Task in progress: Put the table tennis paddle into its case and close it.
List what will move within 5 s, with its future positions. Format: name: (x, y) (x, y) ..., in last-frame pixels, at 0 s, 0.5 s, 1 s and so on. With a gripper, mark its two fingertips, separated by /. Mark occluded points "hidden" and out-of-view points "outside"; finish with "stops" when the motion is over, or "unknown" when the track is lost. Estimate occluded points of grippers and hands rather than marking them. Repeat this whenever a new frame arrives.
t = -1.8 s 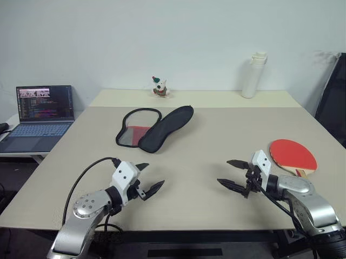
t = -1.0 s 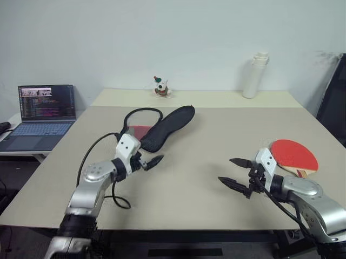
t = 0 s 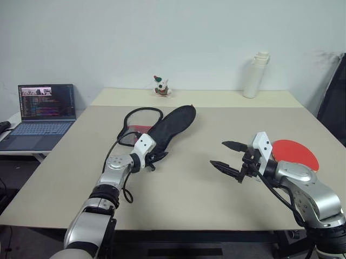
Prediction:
black and red paddle case: (156, 128) (158, 128) (159, 128) (159, 128) (157, 128) (156, 127) (156, 127) (160, 126) (194, 128) (203, 135) (203, 140)
left gripper: (157, 142)/(168, 152) (190, 148)/(194, 151) (182, 143)/(191, 155) (167, 142)/(181, 155) (160, 139)/(170, 149) (157, 137)/(166, 147) (159, 139)/(166, 146) (165, 140)/(169, 145) (199, 149)/(202, 152) (203, 152)/(211, 162) (191, 155)/(202, 171)
right gripper: (222, 143)/(210, 161) (226, 143)/(214, 160) (228, 145)/(215, 162) (228, 146)/(216, 163) (228, 146)/(215, 164) (227, 146)/(215, 164) (227, 146)/(215, 163) (227, 146)/(215, 163) (231, 148)/(219, 166) (232, 147)/(220, 163) (233, 146)/(220, 160)

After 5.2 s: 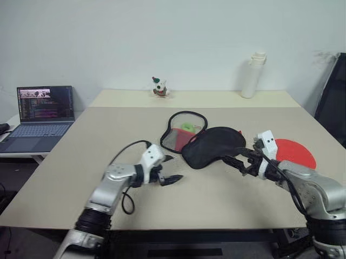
black and red paddle case: (203, 140) (203, 140) (200, 138) (200, 138) (198, 139) (207, 147) (204, 145) (203, 144) (206, 144) stops
red table tennis paddle: (296, 162) (296, 162) (291, 160) (291, 160) (291, 160) (289, 158) stops
left gripper: (174, 158)/(183, 176) (159, 154)/(170, 172) (159, 153)/(170, 170) (159, 152)/(170, 170) (161, 152)/(171, 169) (165, 154)/(175, 173) (167, 157)/(177, 176) (170, 157)/(180, 176) (175, 156)/(186, 175) (182, 154)/(191, 176) (191, 150)/(197, 174)
right gripper: (234, 149)/(220, 157) (236, 145)/(227, 153) (215, 140)/(209, 147) (197, 147)/(192, 152) (203, 154)/(200, 158) (227, 160)/(225, 163) (229, 154)/(228, 157) (233, 154)/(232, 156) (255, 144)/(243, 149) (288, 147)/(273, 149) (292, 163)/(279, 167)

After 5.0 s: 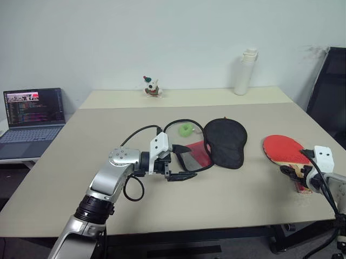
red table tennis paddle: (288, 158) (285, 158) (268, 142) (246, 123) (235, 130) (231, 133) (228, 135) (228, 135) (225, 136) (225, 138) (225, 139)
left gripper: (191, 150)/(197, 174) (191, 150)/(197, 174) (185, 151)/(192, 174) (178, 152)/(187, 174) (176, 152)/(185, 174) stops
right gripper: (292, 163)/(279, 167) (287, 164)/(279, 168) (270, 152)/(265, 154) (250, 136)/(245, 139) (238, 141)/(232, 143) (232, 142)/(226, 144) (228, 139)/(221, 141) (227, 139)/(218, 142) (227, 141)/(218, 143) (227, 143)/(219, 146) (225, 143)/(210, 145)

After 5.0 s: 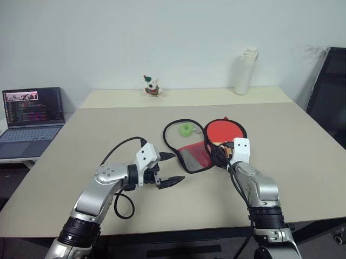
black and red paddle case: (206, 145) (207, 145) (207, 144) (216, 143) (231, 143) (231, 143) (228, 143) (223, 142) (214, 145) (197, 162) (196, 180)
red table tennis paddle: (225, 139) (227, 139) (227, 139) (231, 139) (231, 139) (231, 139) (228, 139) (224, 139) (214, 142) (197, 159) (195, 175)
green ring zipper pull: (187, 129) (188, 129) (187, 129) (191, 128) hidden (191, 129) (189, 129) (185, 130) (181, 130) (175, 135) (170, 145)
left gripper: (176, 155)/(185, 176) (159, 145)/(171, 161) (165, 148)/(168, 150) (193, 138)/(195, 140) (222, 121)/(225, 123) (189, 123)/(192, 125) (178, 125)/(180, 127) (175, 129)/(177, 131) (168, 144)/(171, 146) (166, 171)/(168, 173) (168, 182)/(170, 184)
right gripper: (225, 143)/(210, 145) (222, 142)/(204, 146) (242, 143)/(225, 150) (258, 144)/(240, 149) (278, 143)/(257, 146) (263, 141)/(246, 141) (250, 144)/(237, 145) (236, 145)/(230, 148) (220, 150)/(217, 153) (204, 167)/(201, 170) (205, 184)/(202, 188)

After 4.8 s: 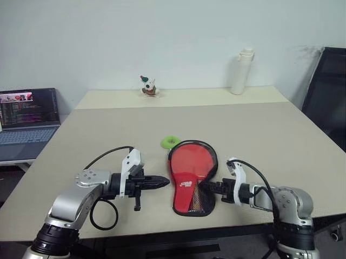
black and red paddle case: (193, 177) (200, 184) stops
red table tennis paddle: (193, 172) (199, 178) stops
green ring zipper pull: (170, 142) (170, 148) (172, 148) (173, 148) (173, 148) (173, 148) (173, 149) (172, 149) (169, 149) (168, 142) (168, 140)
left gripper: (168, 180)/(170, 182) (168, 185)/(170, 187) (168, 185)/(171, 187) (167, 171)/(172, 176) (164, 150)/(175, 158) (163, 139)/(176, 149) (166, 145)/(174, 151) (169, 148)/(171, 151) (165, 148)/(168, 151) (164, 141)/(166, 143) (172, 139)/(175, 141)
right gripper: (201, 182)/(198, 186) (210, 187)/(208, 190) (212, 188)/(210, 191) (215, 183)/(210, 187) (220, 175)/(209, 180) (222, 169)/(208, 176) (221, 163)/(205, 171) (205, 160)/(189, 168) (196, 165)/(181, 174) (197, 168)/(182, 177) (198, 171)/(183, 181)

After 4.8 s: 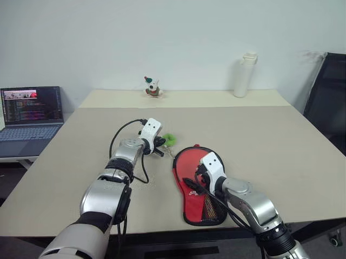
black and red paddle case: (200, 185) (202, 185) (203, 186) (204, 186) (202, 186) (201, 186) (201, 186) (203, 186) (203, 186) (206, 186) (207, 186)
red table tennis paddle: (200, 179) (202, 179) (203, 180) (204, 180) (202, 180) (201, 180) (201, 180) (203, 180) (203, 180) (206, 180) (207, 180)
green ring zipper pull: (168, 140) hidden hidden hidden (228, 157) (223, 154) (223, 154) (224, 154) (223, 154) (225, 152) (232, 153)
left gripper: (163, 138)/(166, 140) (186, 140)/(188, 143) (209, 142)/(210, 145) (227, 146)/(228, 149) (231, 152)/(233, 155) (215, 131)/(231, 138) (194, 141)/(206, 153) (194, 151)/(207, 164) (196, 154)/(208, 168) (203, 156)/(214, 173) (213, 160)/(224, 177)
right gripper: (197, 168)/(182, 179) (199, 174)/(184, 184) (200, 180)/(185, 190) (200, 184)/(186, 193) (197, 185)/(182, 194) (201, 185)/(186, 197) (219, 178)/(207, 195) (229, 152)/(214, 162) (222, 149)/(210, 158) (222, 150)/(218, 153) (230, 152)/(226, 155)

